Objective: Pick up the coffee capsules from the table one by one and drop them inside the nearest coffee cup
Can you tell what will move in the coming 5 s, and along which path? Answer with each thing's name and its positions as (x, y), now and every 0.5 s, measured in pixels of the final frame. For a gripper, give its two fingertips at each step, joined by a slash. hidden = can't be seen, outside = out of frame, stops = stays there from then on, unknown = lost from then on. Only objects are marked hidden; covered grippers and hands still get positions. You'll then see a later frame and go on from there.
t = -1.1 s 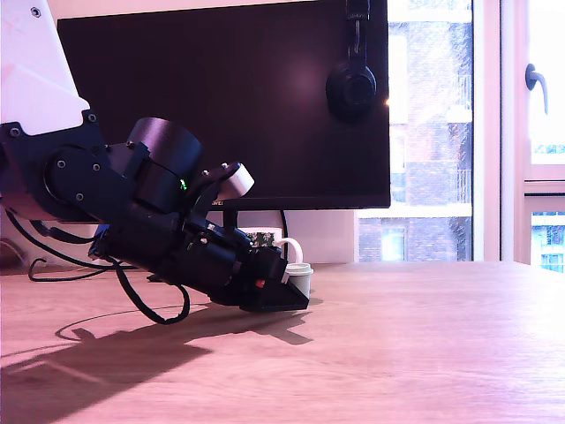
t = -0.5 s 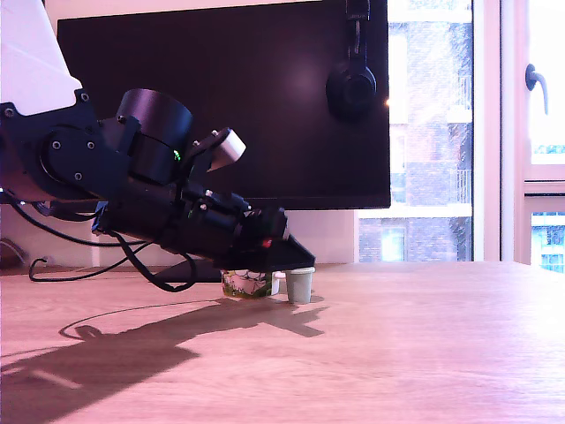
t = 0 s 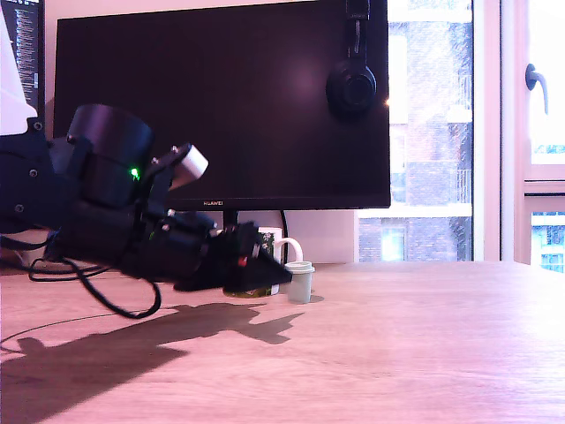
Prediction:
small white coffee capsule: (299, 283) (299, 283) (299, 283) (299, 283) (304, 283) (308, 283) (291, 243) (234, 222) (229, 211) (242, 203) (251, 202)
gripper: (259, 281)/(291, 277) (263, 280)/(297, 278) (279, 273)/(314, 270) (294, 273)/(330, 267) (299, 290)/(324, 287) (305, 290)/(321, 287) (294, 253)/(310, 249) (228, 230)/(244, 226) (214, 231)/(231, 228) (234, 199)/(250, 197) (247, 207)/(262, 206)

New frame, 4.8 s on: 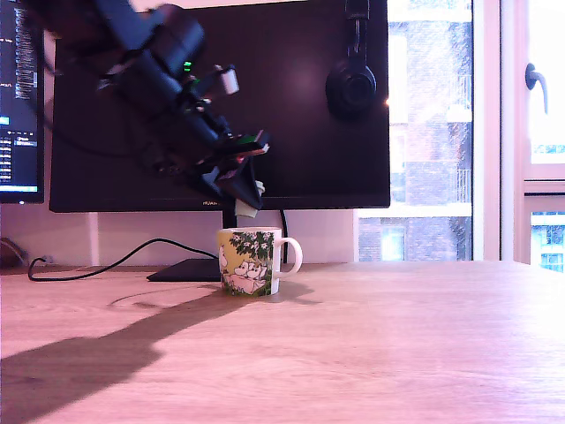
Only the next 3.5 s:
small white coffee capsule: (250, 198) (252, 210) (247, 215) hidden hidden hidden hidden hidden
gripper: (244, 208)/(259, 206) (247, 221)/(262, 220) (241, 225)/(256, 224) (234, 220)/(271, 218) (241, 198)/(260, 195) (200, 172)/(200, 172) (75, 178)/(75, 178) outside

